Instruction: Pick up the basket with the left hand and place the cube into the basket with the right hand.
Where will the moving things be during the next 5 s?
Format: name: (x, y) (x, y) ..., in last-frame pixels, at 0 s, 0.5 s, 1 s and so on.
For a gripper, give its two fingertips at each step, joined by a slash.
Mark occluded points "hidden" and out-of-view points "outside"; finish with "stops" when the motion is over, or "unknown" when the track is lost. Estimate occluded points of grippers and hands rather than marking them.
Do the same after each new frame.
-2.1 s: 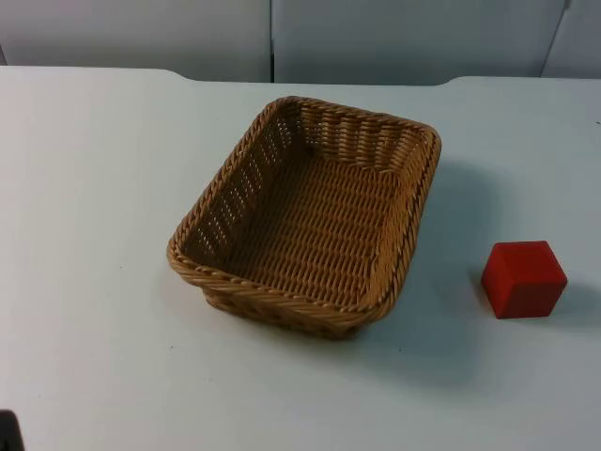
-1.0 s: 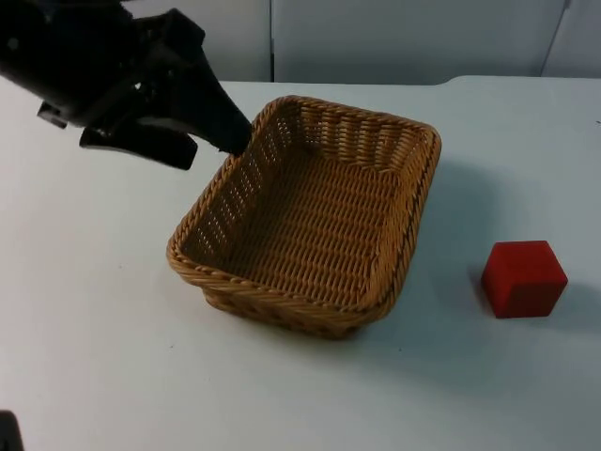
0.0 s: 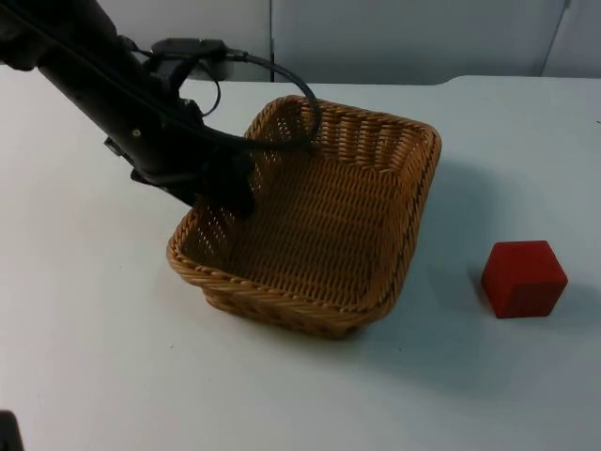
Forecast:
brown wicker basket: (306, 217) (285, 212) (203, 164) (201, 158) (200, 153) (201, 154) (201, 155) (200, 153) (199, 148) stops
left gripper: (246, 216)/(196, 208) (213, 224)/(194, 216) (135, 183)/(115, 178) (131, 180)/(110, 174) (131, 178)/(110, 171) (132, 179)/(111, 172) (132, 179)/(111, 172) (131, 176)/(109, 170) (129, 171)/(107, 165) stops
right gripper: outside outside outside outside outside outside outside outside (557, 195)/(599, 196) (454, 266)/(535, 261) (452, 277)/(539, 270)

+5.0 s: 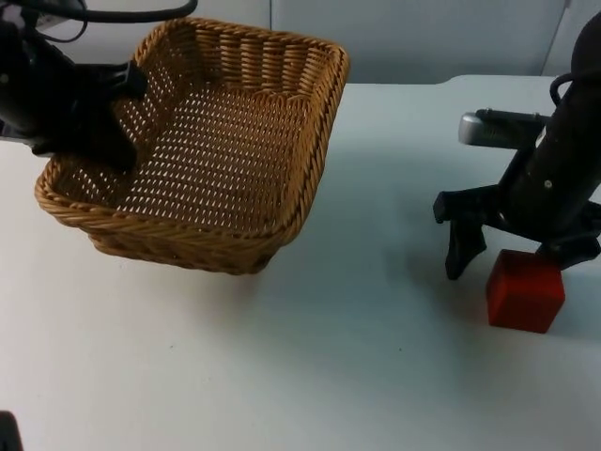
brown wicker basket: (198, 147) (198, 147) (198, 147) (198, 147) (199, 148) (199, 148) (199, 149) (199, 149) (200, 149) (201, 152) (201, 163)
red cube: (525, 290) (525, 290) (525, 290) (525, 290) (525, 290) (525, 290) (526, 290) (527, 281) (483, 135) (378, 46) (254, 103)
right gripper: (452, 277)/(539, 270) (474, 208)/(576, 209) (492, 248)/(599, 235) (501, 287)/(599, 270) (497, 289)/(599, 280) (495, 289)/(599, 287) (497, 290)/(588, 288) (499, 287)/(567, 284) (462, 126)/(524, 123) (361, 6)/(424, 9) (237, 1)/(304, 14)

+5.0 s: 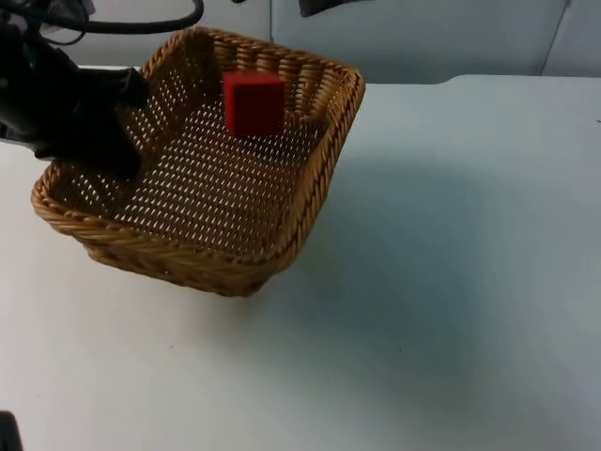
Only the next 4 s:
brown wicker basket: (201, 163) (207, 155) (227, 191) (248, 226) stops
red cube: (254, 103) (241, 106) (256, 143) (271, 180) stops
left gripper: (132, 178)/(111, 171) (139, 174)/(117, 168) (169, 196)/(125, 194) (199, 219)/(132, 221) outside outside outside outside outside

